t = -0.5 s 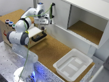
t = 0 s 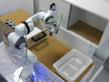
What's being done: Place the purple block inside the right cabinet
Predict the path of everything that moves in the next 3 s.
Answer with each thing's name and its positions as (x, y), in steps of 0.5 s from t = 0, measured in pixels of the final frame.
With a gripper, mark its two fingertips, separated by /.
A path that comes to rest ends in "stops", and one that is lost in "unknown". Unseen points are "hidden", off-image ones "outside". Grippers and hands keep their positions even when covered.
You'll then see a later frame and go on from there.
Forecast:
purple block: (51, 34) (62, 35) (72, 36) (77, 33) (79, 32) (80, 33) (81, 32)
gripper: (53, 32)/(51, 31) (66, 38)/(64, 37) (74, 35)/(72, 34) (79, 31)/(77, 30) (81, 32)/(79, 31) (82, 32)/(80, 30) (83, 31)/(80, 30)

